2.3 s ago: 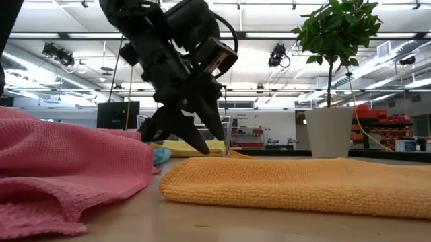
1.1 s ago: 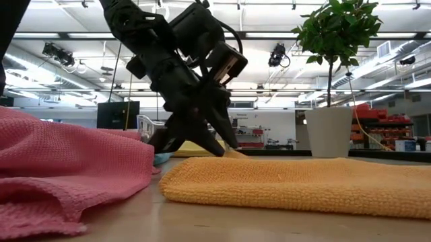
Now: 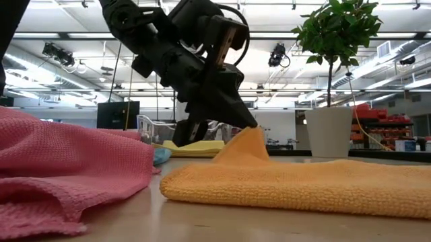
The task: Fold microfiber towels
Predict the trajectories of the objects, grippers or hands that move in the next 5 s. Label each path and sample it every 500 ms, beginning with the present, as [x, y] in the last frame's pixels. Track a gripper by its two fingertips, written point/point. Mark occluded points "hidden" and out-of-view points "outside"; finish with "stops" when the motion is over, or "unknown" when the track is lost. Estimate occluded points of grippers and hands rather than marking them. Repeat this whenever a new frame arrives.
orange microfiber towel: [303, 182] [300, 180] [296, 183] [296, 183] [296, 184] [306, 176] [306, 176] [306, 176] [318, 173] [327, 171] [327, 171]
robot's left gripper: [254, 127]/[255, 126] [241, 124]/[241, 123] [214, 152]/[216, 150] [221, 126]/[225, 121] [231, 159]/[232, 159] [233, 148]/[234, 148] [232, 88]/[232, 86] [218, 122]/[216, 118] [211, 176]/[211, 175] [263, 109]/[264, 103] [267, 137]/[268, 135]
robot's right gripper: outside outside outside outside outside outside [417, 108]/[417, 108] outside outside [399, 134]/[399, 134] outside

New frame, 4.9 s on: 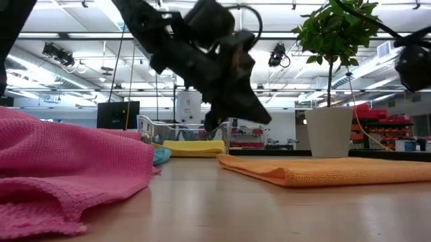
orange microfiber towel: [327, 171] [327, 171] [327, 171] [327, 171] [323, 171] [319, 172] [316, 173] [312, 176] stops
robot's left gripper: [269, 122]/[270, 122] [254, 171]/[255, 170] [253, 173]/[255, 171] [253, 174]/[255, 172] [253, 118]/[253, 115] [251, 131]/[251, 130] [223, 171]/[223, 170] [245, 93]/[245, 93] [235, 152]/[235, 151] [224, 86]/[224, 85] [203, 90]/[174, 97]
robot's right gripper: outside outside outside outside outside [390, 159]/[390, 159] [309, 153]/[310, 153] [343, 115]/[343, 115] [387, 172]/[387, 172] [419, 96]/[418, 96] outside

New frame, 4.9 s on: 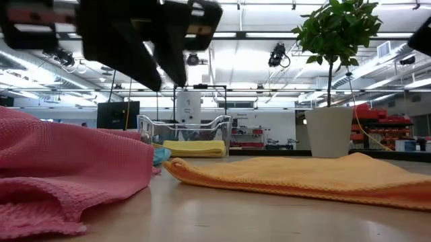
orange microfiber towel: [310, 178] [310, 178] [310, 178] [310, 179] [311, 176] [315, 155] [307, 112] [310, 128] [310, 130] [310, 131] [310, 135]
robot's left gripper: [191, 87]/[168, 89] [193, 152]/[154, 164] [197, 163]/[167, 174] [191, 169]/[165, 178] [179, 184]/[163, 189] [188, 114]/[187, 114] [207, 55]/[206, 54] [219, 80]/[219, 79] [218, 80]/[218, 78] [221, 95]/[221, 93] [220, 97]/[220, 96]
robot's right gripper: outside outside outside outside/[429, 183] outside outside outside outside outside outside/[399, 60] outside/[403, 75]

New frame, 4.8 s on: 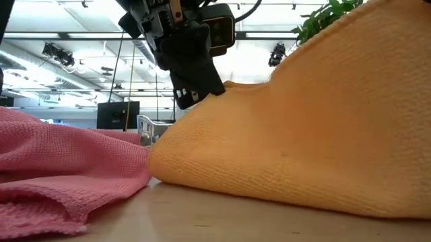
orange microfiber towel: [310, 133] [310, 138] [306, 148] [304, 151] [304, 152] [302, 156] [301, 164] [303, 166] stops
robot's left gripper: [222, 95]/[221, 93] [216, 104]/[216, 104] [214, 107]/[214, 105] [213, 107]/[213, 105] [215, 108]/[215, 107] [220, 121]/[220, 120] [219, 149]/[220, 148] [219, 147]/[222, 145] [226, 119]/[228, 116] [226, 128]/[226, 127] [226, 128]/[227, 127]
robot's right gripper: outside/[392, 75] outside/[411, 81] [415, 84]/[403, 118] [394, 103]/[392, 121] [397, 93]/[397, 94] [369, 139]/[369, 139] [356, 161]/[356, 161] [349, 116]/[353, 118] [361, 131]/[362, 133] [346, 140]/[359, 154] [345, 145]/[353, 154]

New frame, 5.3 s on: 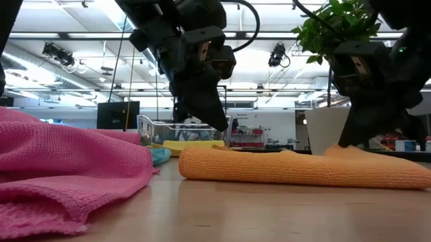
orange microfiber towel: [303, 167] [311, 165] [317, 163] [316, 163] [315, 163] [315, 163] [315, 163] [315, 163] [315, 163] [317, 162] [320, 161]
robot's left gripper: [225, 129]/[226, 128] [222, 130]/[223, 129] [239, 123]/[239, 122] [268, 155]/[268, 155] [257, 106]/[257, 105] [211, 141]/[222, 132] [165, 123]/[189, 104] [192, 134]/[214, 105] [220, 166]/[244, 142] [227, 176]/[251, 160] [226, 182]/[235, 177]
robot's right gripper: [343, 145]/[344, 146] [339, 136]/[339, 137] [329, 149]/[329, 149] [327, 150]/[328, 150] [325, 136]/[330, 138] [338, 133]/[356, 143] [362, 120]/[376, 135] [360, 122]/[374, 137] [340, 136]/[354, 151] [327, 150]/[340, 165] [325, 164]/[331, 170]

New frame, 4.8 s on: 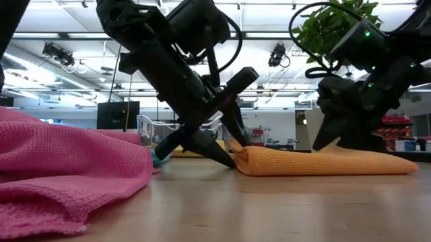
orange microfiber towel: [320, 161] [320, 161] [310, 152] [255, 102] [199, 104] [185, 119] [186, 136] [187, 139] [187, 143] stops
robot's left gripper: [226, 182]/[245, 171] [245, 169]/[246, 168] [240, 163]/[241, 163] [217, 77]/[218, 77] [176, 83]/[176, 83] [163, 115]/[163, 114] [168, 127]/[168, 127] [167, 127]/[169, 127] [159, 109]/[166, 107] [111, 78]/[115, 73] [27, 106]/[32, 104]
robot's right gripper: [320, 157]/[332, 170] [328, 167]/[329, 168] [312, 142]/[313, 142] [259, 62]/[260, 63] [213, 79]/[213, 79] [205, 112]/[205, 112] [214, 123]/[214, 123] [213, 119]/[219, 121] [221, 78]/[231, 85] [251, 45]/[255, 58] [279, 55]/[281, 76]

